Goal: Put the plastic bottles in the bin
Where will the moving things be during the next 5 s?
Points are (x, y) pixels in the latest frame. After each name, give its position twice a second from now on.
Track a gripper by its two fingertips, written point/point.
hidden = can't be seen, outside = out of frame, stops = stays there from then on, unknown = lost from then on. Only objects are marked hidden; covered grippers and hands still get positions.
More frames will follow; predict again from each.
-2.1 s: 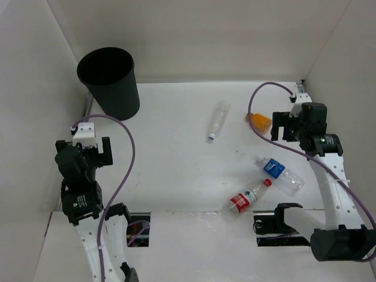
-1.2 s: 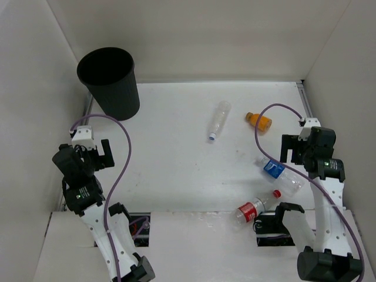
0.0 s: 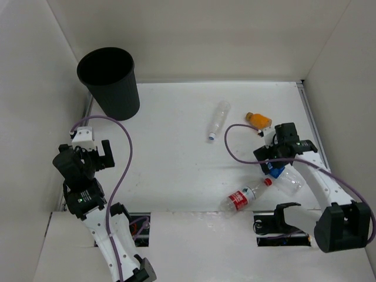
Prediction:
blue-label water bottle: (282, 175) (282, 175) (280, 176) (249, 114) (227, 93) (223, 89) (216, 90) (188, 78) (129, 51) (101, 57) hidden
red-label water bottle: (245, 197) (244, 196) (247, 199) (251, 201) (252, 201) (250, 199) (248, 198) (246, 197) stops
robot's left gripper: (84, 153)/(109, 150) (79, 150)/(106, 147) (74, 148)/(102, 146) (96, 140)/(120, 140) (160, 109)/(173, 119) (200, 107)/(209, 118) (212, 104)/(220, 118) (217, 104)/(221, 110) (121, 57)/(131, 61) (93, 61)/(109, 65) (60, 37)/(89, 42)
robot's right gripper: (264, 170)/(282, 161) (270, 174)/(285, 163) (267, 173)/(274, 167) (237, 112)/(246, 105) (222, 87)/(227, 82) (222, 80)/(223, 77) (214, 81)/(215, 79) (209, 85)/(210, 78) (252, 81)/(258, 78) (261, 106)/(270, 99) (246, 124)/(262, 122)

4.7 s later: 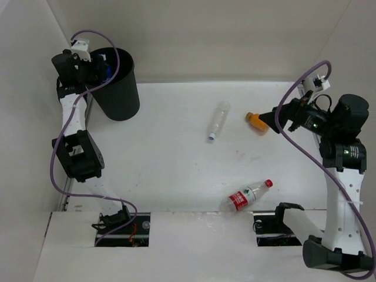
clear unlabeled bottle: (219, 120) (219, 120) (219, 120) (218, 119) (216, 108) (219, 93) (222, 82) (221, 82) (208, 82) (89, 35) (100, 78)
robot's left gripper: (87, 60)/(107, 63) (39, 32)/(79, 38) (85, 98)/(118, 108) (87, 107)/(119, 117) (123, 114)/(143, 120) (192, 105)/(203, 110) (214, 91)/(223, 101) (218, 94)/(227, 103) (209, 90)/(214, 95) (88, 37)/(99, 40) (85, 52)/(107, 55)
robot's right gripper: (259, 114)/(272, 108) (232, 126)/(249, 124) (219, 109)/(236, 108) (213, 115)/(225, 115) (211, 95)/(220, 96) (221, 63)/(223, 60) (221, 75)/(221, 74) (218, 77)/(217, 76) (228, 75)/(227, 73) (262, 81)/(266, 82) (261, 96)/(274, 93)

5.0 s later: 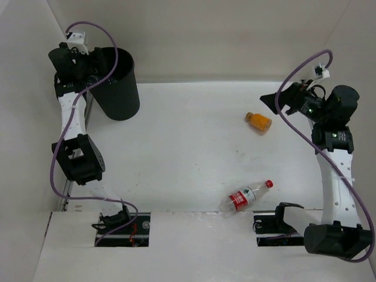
clear unlabeled bottle: (100, 78) (103, 73) (104, 71) (104, 71) (104, 71) (104, 71) (104, 71) (104, 71) (104, 71) hidden hidden
small orange bottle: (259, 122) (259, 122) (259, 122) (257, 122) (241, 111) (218, 94) (218, 96) (220, 95) (204, 93) (157, 80) (110, 68)
robot's left gripper: (85, 52)/(106, 55) (62, 56)/(98, 65) (82, 95)/(114, 105) (82, 100)/(115, 109) (128, 110)/(147, 114) (193, 90)/(205, 98) (206, 80)/(216, 91) (214, 87)/(224, 96) (222, 89)/(228, 95) (115, 36)/(128, 41) (101, 58)/(113, 61)
robot's right gripper: (261, 96)/(274, 93) (258, 134)/(274, 125) (258, 131)/(269, 116) (259, 130)/(266, 121) (241, 114)/(250, 106) (222, 106)/(225, 100) (228, 106)/(228, 101) (229, 104)/(228, 99) (227, 110)/(226, 101) (242, 115)/(249, 110) (252, 134)/(269, 126)

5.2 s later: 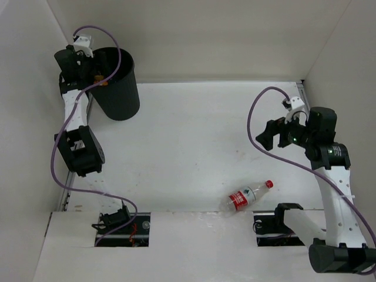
red-label water bottle: (245, 197) (245, 197) (245, 197) (244, 196) (239, 170) (228, 104) (230, 88) (229, 88) (222, 91) (80, 27) (89, 71)
robot's left gripper: (91, 55)/(111, 59) (46, 57)/(84, 62) (55, 77)/(90, 83) (56, 72)/(91, 78) (73, 78)/(105, 83) (160, 72)/(174, 78) (215, 81)/(224, 87) (237, 80)/(245, 88) (229, 79)/(233, 83) (71, 14)/(85, 17) (74, 53)/(95, 54)
robot's right gripper: (256, 137)/(274, 129) (253, 177)/(259, 157) (264, 192)/(258, 171) (258, 205)/(249, 185) (241, 185)/(239, 175) (225, 101)/(229, 98) (231, 96)/(230, 96) (228, 106)/(225, 105) (238, 107)/(236, 105) (261, 107)/(261, 107) (268, 108)/(269, 106)

